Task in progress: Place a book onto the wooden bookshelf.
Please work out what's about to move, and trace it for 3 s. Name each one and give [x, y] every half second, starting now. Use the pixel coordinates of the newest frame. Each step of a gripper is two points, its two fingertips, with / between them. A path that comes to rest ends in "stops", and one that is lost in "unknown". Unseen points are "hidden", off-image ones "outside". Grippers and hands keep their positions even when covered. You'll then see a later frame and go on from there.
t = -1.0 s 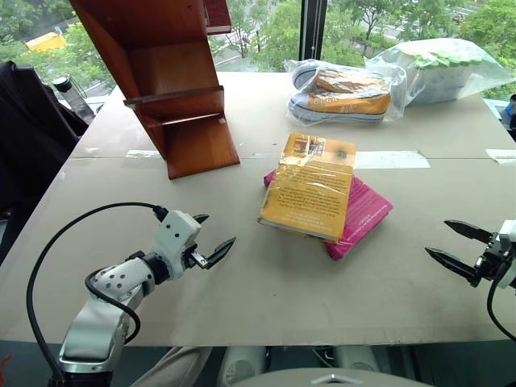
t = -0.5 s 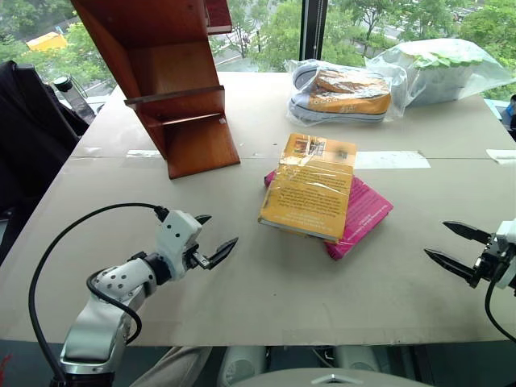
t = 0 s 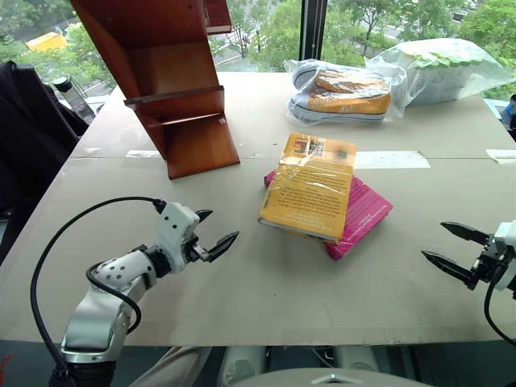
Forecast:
yellow book: [310, 186] [310, 186] [313, 184] [327, 152] [284, 10] [198, 53] [192, 69]
left gripper: [213, 210]/[239, 231] [257, 204]/[268, 202] [283, 203]/[289, 194] [295, 181]/[302, 175] [202, 24]/[191, 3] [160, 66]/[151, 52] [159, 80]/[151, 66]
right gripper: [439, 223]/[421, 251] [422, 208]/[407, 241] [424, 209]/[408, 243] [430, 193]/[412, 226] [427, 126]/[414, 154] [416, 106]/[406, 132] [417, 96]/[411, 122]

